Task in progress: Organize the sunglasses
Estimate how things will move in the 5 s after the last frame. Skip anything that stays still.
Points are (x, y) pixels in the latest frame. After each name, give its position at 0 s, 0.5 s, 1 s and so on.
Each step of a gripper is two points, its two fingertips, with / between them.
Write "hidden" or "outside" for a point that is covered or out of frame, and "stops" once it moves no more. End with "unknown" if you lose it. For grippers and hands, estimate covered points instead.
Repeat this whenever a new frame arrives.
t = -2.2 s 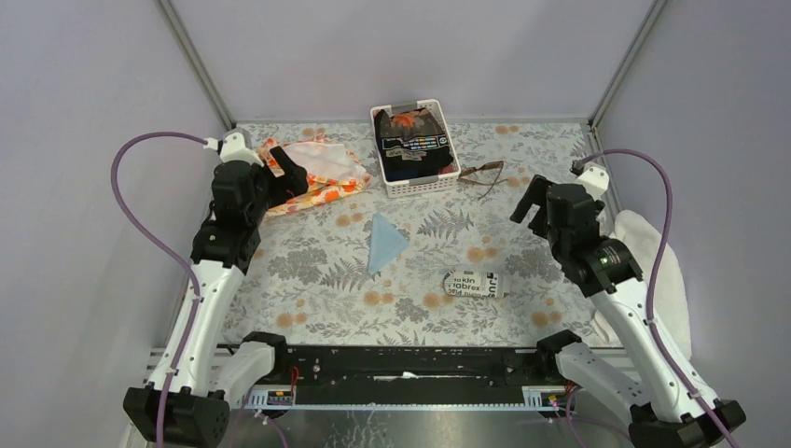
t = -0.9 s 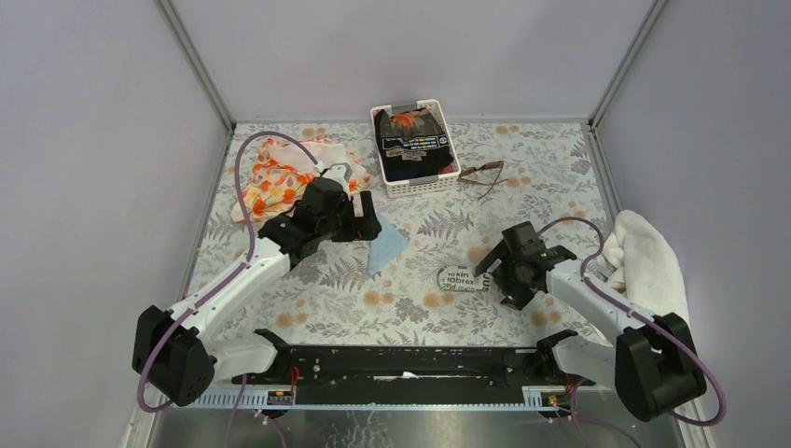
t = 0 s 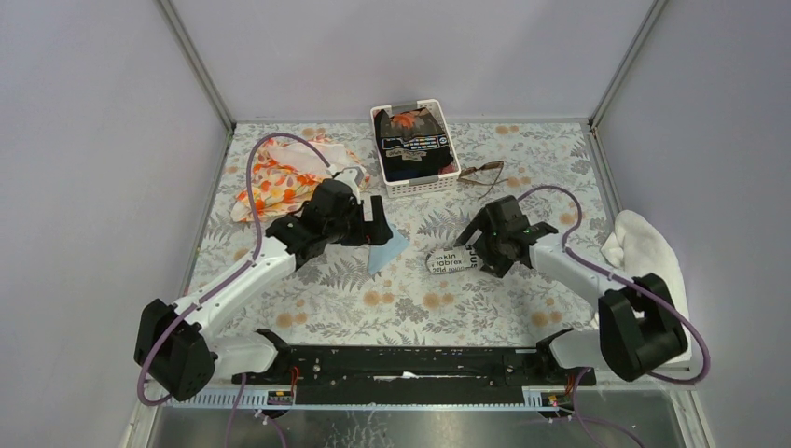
newsprint-patterned glasses case: (456, 259) (460, 264) (465, 270) (468, 271) (452, 267) (431, 263) (418, 263) (427, 249) (442, 258) stops
robot's left gripper: (361, 234)/(392, 235) (373, 232)/(403, 235) (375, 233)/(406, 237) (376, 236)/(407, 239) (359, 234)/(392, 231) (378, 221)/(403, 215) (398, 234)/(414, 225) (390, 231)/(407, 223) (373, 242)/(398, 233) (402, 249)/(434, 255) (429, 260)/(457, 277)
robot's right gripper: (456, 245)/(481, 267) (438, 236)/(462, 255) (454, 258)/(478, 265) (455, 263)/(487, 271) (449, 271)/(471, 278) (422, 272)/(435, 270) (416, 274)/(420, 271) (419, 252)/(435, 257) (429, 256)/(457, 267) (492, 225)/(519, 244) (510, 234)/(537, 255)

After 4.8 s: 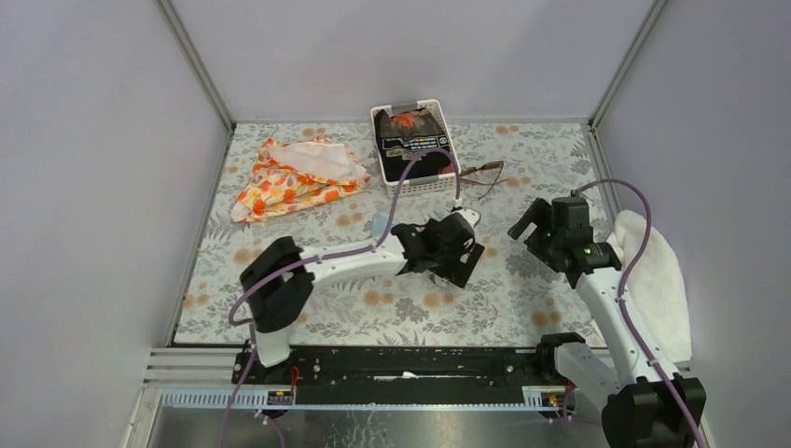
newsprint-patterned glasses case: (444, 261) (444, 261) (442, 253) (436, 209) (441, 209) (442, 214) (441, 216) (438, 216) (434, 216) stops
robot's left gripper: (433, 258)/(462, 275) (432, 258)/(459, 275) (434, 258)/(452, 269) (427, 214)/(438, 210) (440, 222)/(445, 214) (446, 228)/(450, 219) (446, 231)/(448, 218) (439, 228)/(436, 215) (434, 227)/(429, 214) (430, 225)/(425, 211) (427, 226)/(421, 212)
robot's right gripper: (511, 231)/(538, 252) (507, 238)/(534, 259) (507, 237)/(533, 258) (480, 203)/(492, 218) (457, 196)/(458, 210) (448, 193)/(445, 204) (447, 196)/(441, 209) (444, 197)/(438, 209) (443, 199)/(438, 208) (443, 203)/(439, 209) (442, 211)/(439, 214)

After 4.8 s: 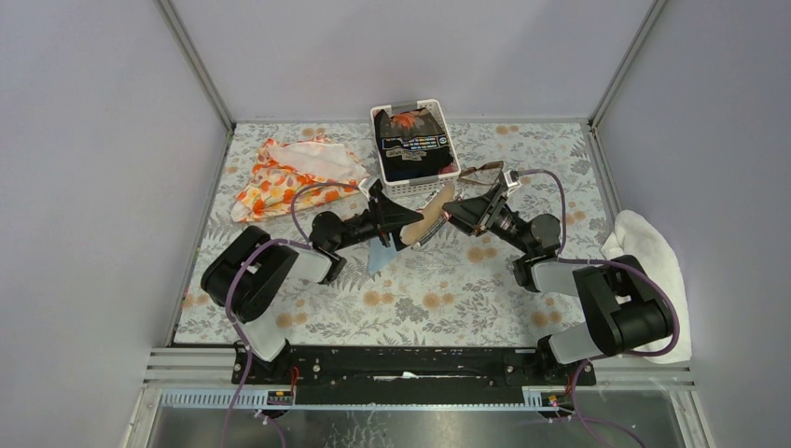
robot's left gripper: (428, 225)/(422, 211) (425, 227)/(420, 213) (423, 224)/(417, 209) (424, 226)/(418, 210) (431, 213)/(427, 198) (432, 206)/(429, 193) (429, 203)/(429, 190) (429, 220)/(432, 209) (431, 225)/(433, 215) (400, 205)/(414, 193) (370, 213)/(392, 207)
robot's right gripper: (442, 206)/(439, 211) (442, 216)/(439, 218) (440, 239)/(437, 235) (440, 242)/(437, 239) (440, 240)/(438, 239) (439, 240)/(438, 240) (450, 237)/(449, 239) (457, 221)/(459, 238) (461, 239)/(461, 239) (457, 213)/(458, 214) (459, 225)/(461, 226)

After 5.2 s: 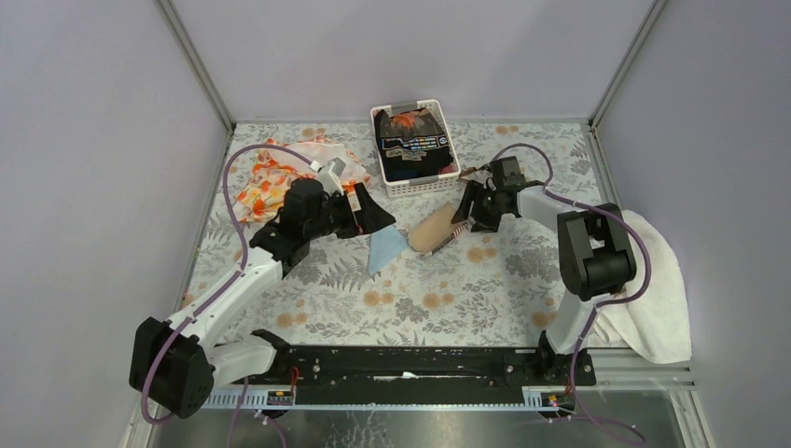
light blue cleaning cloth: (386, 243) (386, 243) (386, 243) (380, 244) (370, 248) (362, 252) stops
robot's left gripper: (372, 223)/(395, 219) (368, 218)/(393, 215) (365, 257)/(383, 256) (374, 260)/(375, 260) (354, 252)/(354, 252) (322, 264)/(341, 255) (322, 272)/(338, 262) stops
robot's right gripper: (453, 221)/(471, 229) (480, 184)/(503, 193) (488, 212)/(510, 222) (486, 213)/(508, 223) (438, 233)/(458, 236) (373, 249)/(381, 248) (374, 254)/(382, 252) (375, 253)/(380, 252) (374, 253)/(382, 252) (372, 255)/(379, 253) (375, 255)/(375, 255)

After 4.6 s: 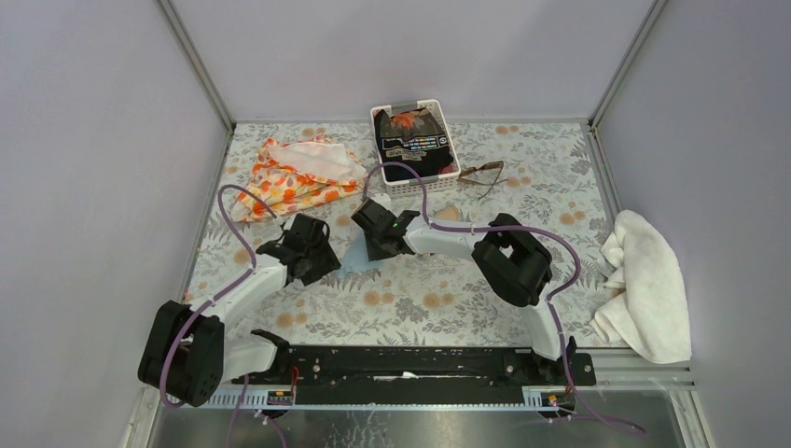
light blue cleaning cloth: (362, 252) (362, 253) (362, 254) (362, 254) (362, 254) (362, 254) (362, 254) (363, 253) (364, 248) (370, 236) (382, 256)
robot's left gripper: (322, 275)/(338, 266) (321, 278)/(337, 269) (323, 280)/(338, 272) (323, 280)/(338, 271) (323, 280)/(338, 271) (324, 280)/(340, 271) (335, 273)/(343, 268) (340, 272)/(340, 272) (345, 233)/(345, 233) (343, 216)/(343, 216) (340, 260)/(357, 253)
robot's right gripper: (373, 256)/(379, 254) (375, 255)/(375, 255) (364, 251)/(364, 251) (365, 255)/(376, 252) (370, 255)/(371, 255) (369, 256)/(369, 256) (365, 249)/(365, 249) (366, 249)/(366, 249) (357, 220)/(357, 220) (369, 227)/(369, 227) (403, 272)/(403, 272)

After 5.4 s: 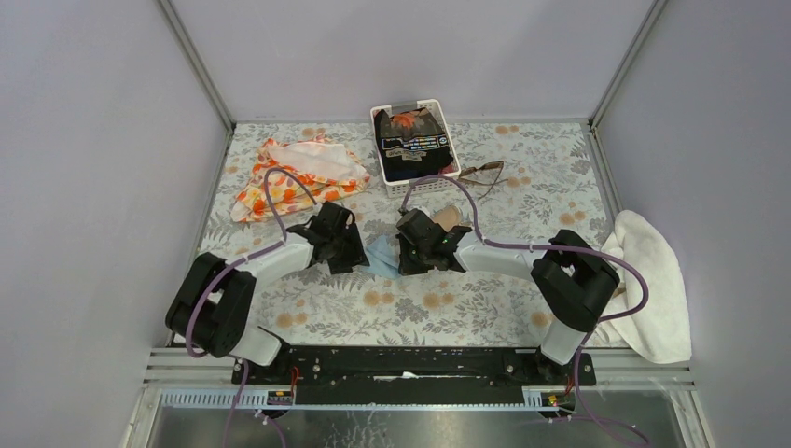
light blue cleaning cloth: (382, 256) (383, 256) (378, 249) (364, 227) (355, 227) (358, 264) stops
robot's left gripper: (353, 268)/(368, 263) (368, 256)/(371, 254) (367, 255)/(367, 255) (351, 208)/(351, 208) (334, 225)/(334, 225) (324, 254)/(342, 244) (324, 255)/(344, 245) (316, 264)/(338, 253) (319, 286)/(337, 272) (332, 295)/(342, 287) (334, 289)/(338, 285)
robot's right gripper: (400, 271)/(400, 271) (401, 270)/(401, 270) (401, 270)/(401, 270) (378, 226)/(378, 226) (380, 241)/(380, 241) (385, 269)/(394, 268) (380, 274)/(380, 274) (383, 265)/(390, 264) (386, 276)/(395, 277) stops

